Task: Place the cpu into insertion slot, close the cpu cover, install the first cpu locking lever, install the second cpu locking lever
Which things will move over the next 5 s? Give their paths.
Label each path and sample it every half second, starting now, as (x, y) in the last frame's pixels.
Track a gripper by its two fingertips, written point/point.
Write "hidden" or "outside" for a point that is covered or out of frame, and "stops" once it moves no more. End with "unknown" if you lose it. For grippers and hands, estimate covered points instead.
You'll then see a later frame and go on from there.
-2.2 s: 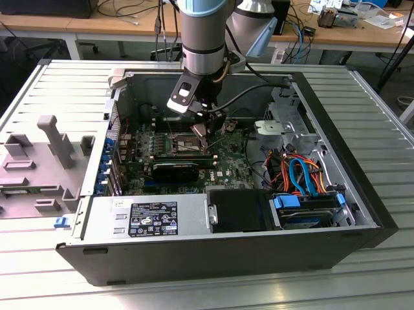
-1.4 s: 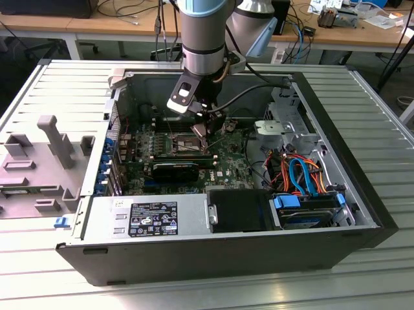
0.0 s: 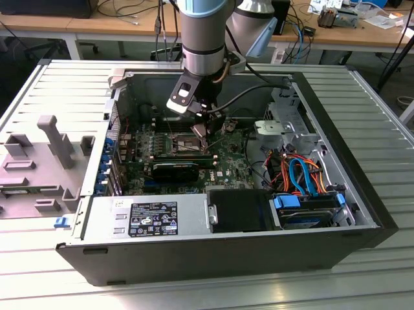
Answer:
silver cpu chip: (202, 129) (202, 129) (202, 130) (202, 130) (201, 130) (200, 131) (198, 132) (196, 133) (195, 134) stops
gripper: (209, 137)/(200, 125) (209, 137)/(200, 125) (209, 137)/(200, 125) (209, 137)/(200, 126) (209, 138)/(200, 126) (205, 138)/(197, 126) (199, 139)/(191, 128) (199, 143)/(191, 132) stops

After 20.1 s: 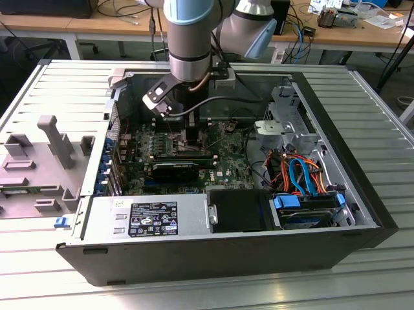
gripper: (192, 144)/(192, 131) (189, 147)/(189, 134) (187, 149)/(188, 136) stops

